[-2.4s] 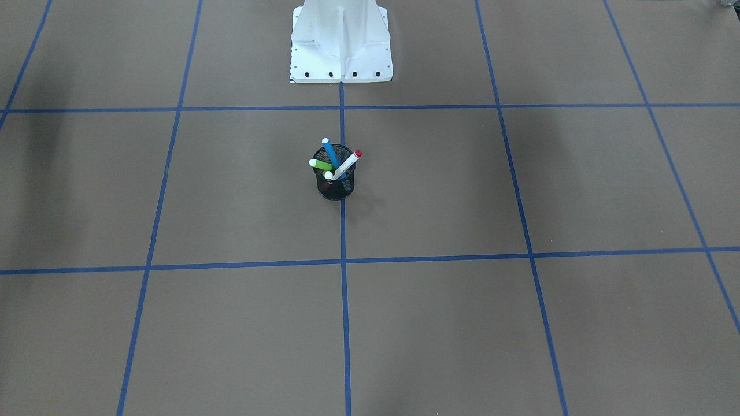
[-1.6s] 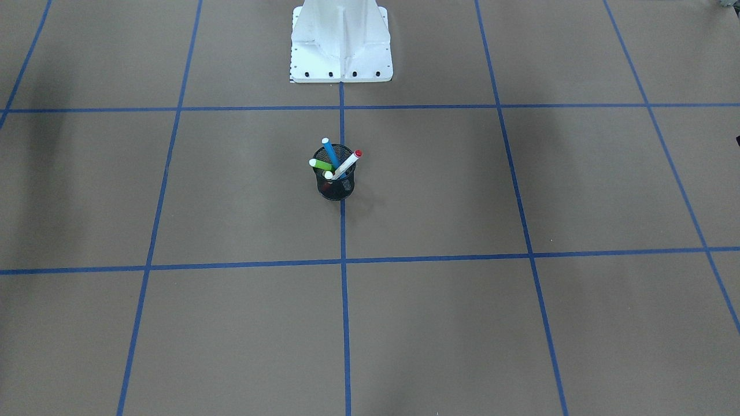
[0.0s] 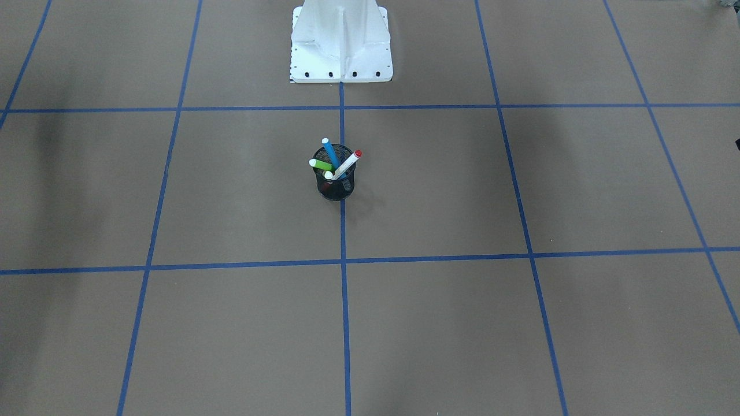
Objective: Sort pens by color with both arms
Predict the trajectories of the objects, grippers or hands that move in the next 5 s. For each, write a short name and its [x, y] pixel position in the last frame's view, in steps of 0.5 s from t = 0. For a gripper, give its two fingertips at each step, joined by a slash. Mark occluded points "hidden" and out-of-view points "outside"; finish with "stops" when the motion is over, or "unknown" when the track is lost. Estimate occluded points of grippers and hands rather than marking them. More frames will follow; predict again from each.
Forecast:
blue pen: [334, 163] [334, 163] [334, 163] [334, 163] [334, 163] [334, 163] [334, 163] [334, 163] [333, 164] [330, 154] [327, 140]
robot's right gripper: outside [78, 148]/[36, 158] [239, 137]/[200, 148] [329, 116]/[292, 131] [342, 129]/[305, 144] [338, 137]/[307, 149] [335, 139]/[311, 149] [334, 141]/[313, 149] [328, 144]/[320, 147] [328, 142]/[321, 145] [321, 122]/[313, 125]

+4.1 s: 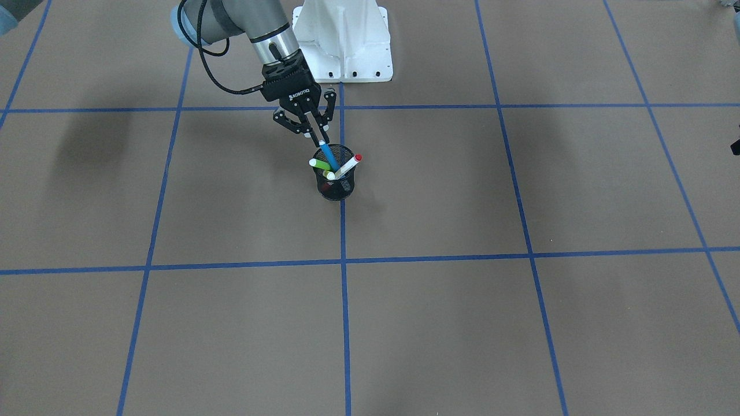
blue pen: [333, 164] [329, 150] [326, 137] [308, 152] [285, 177] [268, 227] [260, 305] [257, 346] [259, 341] [262, 336] [264, 333]
robot's left gripper: outside/[735, 152] outside/[735, 152] outside/[735, 152] outside/[735, 151] outside/[735, 152] outside/[734, 152] outside/[735, 152] outside/[735, 151] outside/[734, 150] [733, 158]/[687, 155] [591, 159]/[550, 161]
robot's right gripper: [328, 144]/[321, 147] [327, 139]/[320, 142] [319, 115]/[311, 118] [307, 91]/[299, 95] [285, 110]/[276, 113] [262, 215]/[252, 216] [256, 301]/[246, 301] [262, 319]/[253, 319] [261, 313]/[251, 313] [270, 290]/[232, 292] [231, 257]/[184, 262]

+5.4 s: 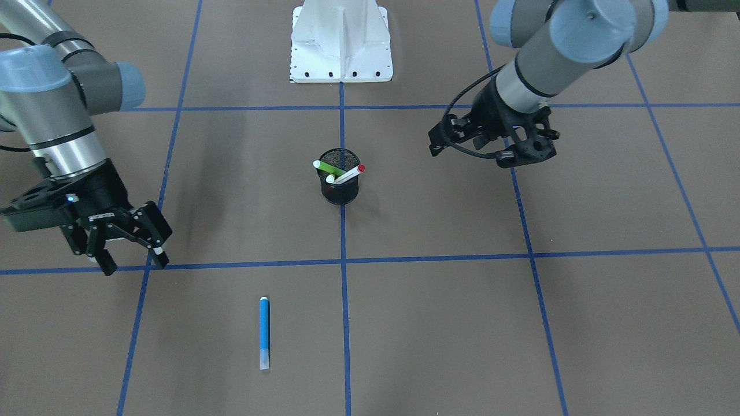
white marker with red cap: [343, 179] [343, 179] [343, 179] [343, 179] [343, 179] [342, 179] [338, 180] [332, 188] [322, 233] [312, 279] [302, 322]
green pen: [335, 172] [335, 172] [335, 172] [335, 172] [335, 172] [332, 172] [324, 173] [318, 173] stops
yellow pen: [335, 179] [335, 179] [335, 179] [335, 179] [335, 179] [332, 180] [325, 181] [319, 183] stops
black mesh pen cup: [339, 177] [339, 177] [339, 177] [339, 177] [339, 177] [336, 177] [328, 179] [323, 180] stops
robot's left gripper: [476, 147]/[436, 152] [419, 162]/[380, 168] [400, 170]/[364, 176] [388, 175]/[355, 177] [377, 173]/[350, 174] [362, 173]/[355, 173] [347, 157]/[341, 156] [365, 172]/[358, 171] [348, 234]/[340, 234] [299, 276]/[291, 278] [307, 291]/[300, 293]
robot's right gripper: [166, 267]/[118, 273] [50, 256]/[3, 263] outside outside outside outside outside outside outside [11, 247]/outside [1, 249]/outside

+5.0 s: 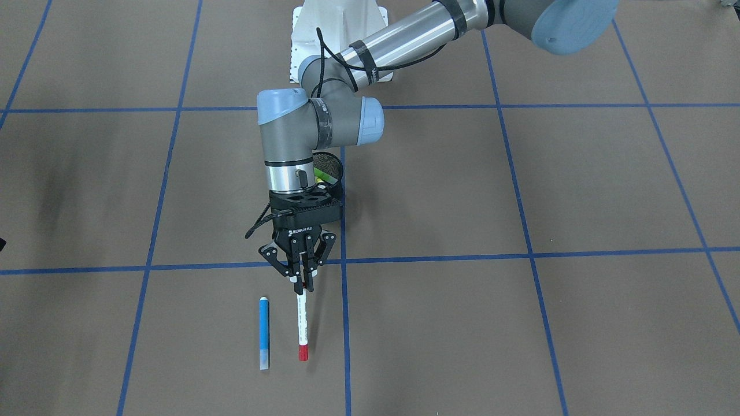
robot's left gripper: [307, 291]/[300, 293] [314, 297]/[307, 299] [314, 296]/[303, 299] [317, 280]/[269, 293] [371, 264]/[323, 274] [475, 242]/[429, 246] [536, 231]/[491, 233] [570, 226]/[525, 227] stops
robot's right gripper: [1, 249]/outside [0, 249]/outside [1, 250]/outside [5, 250]/outside [85, 239]/[43, 243] [212, 203]/[177, 201] [295, 166]/[260, 165] [311, 154]/[278, 161] [307, 156]/[279, 164] [307, 158]/[283, 165] [311, 160]/[288, 166]

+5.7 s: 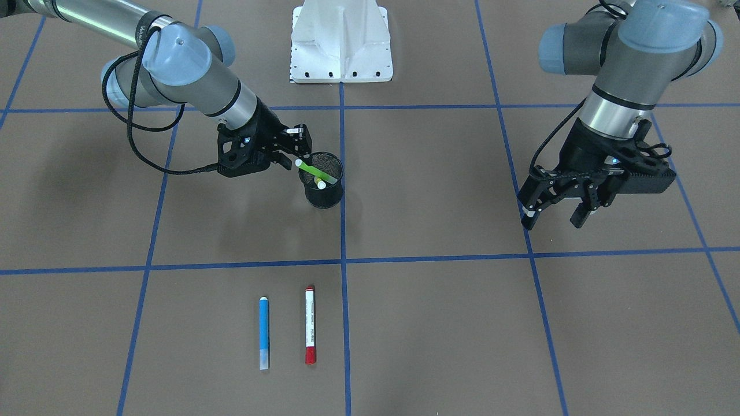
green pen: [318, 173] [319, 173] [316, 166] [312, 170] [305, 241] [314, 277] [329, 301] [342, 321] stops
robot's left gripper: [572, 226]/[527, 228] [572, 226]/[527, 227] [572, 225]/[526, 226] [572, 225]/[526, 226] [573, 223]/[527, 224] [573, 218]/[527, 218] [575, 220]/[529, 220] [576, 220]/[531, 220] [574, 219]/[528, 219] [539, 212]/[496, 216] [450, 186]/[404, 190]
robot's right gripper: [312, 163]/[291, 167] [306, 166]/[299, 167] [308, 156]/[302, 158] [291, 151]/[283, 154] [278, 205]/[270, 208] [321, 295]/[311, 295] [344, 300]/[334, 300] [342, 297]/[333, 296] [352, 289]/[323, 287] [320, 263]/[271, 267] [211, 257]/[161, 264]

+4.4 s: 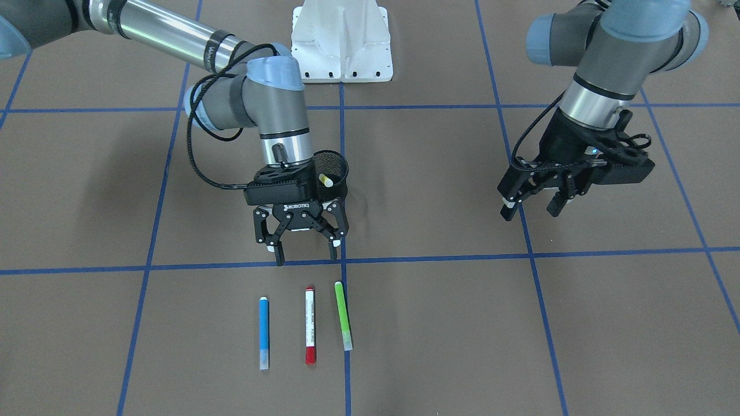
yellow pen: [325, 180] [325, 180] hidden hidden hidden hidden hidden hidden hidden [358, 184] [414, 256]
robot's left gripper: [552, 215]/[508, 218] [466, 190]/[421, 195] [394, 173]/[349, 176] [353, 180]/[308, 187] [337, 184]/[294, 192] [343, 183]/[305, 191] [337, 182]/[316, 186] [329, 182]/[321, 183] [333, 167]/[324, 168] [364, 169]/[354, 170] [425, 241]/[414, 242]
robot's right gripper: [335, 263]/[286, 267] [228, 258]/[178, 265] [162, 250]/[112, 258] [132, 240]/[84, 247] stops

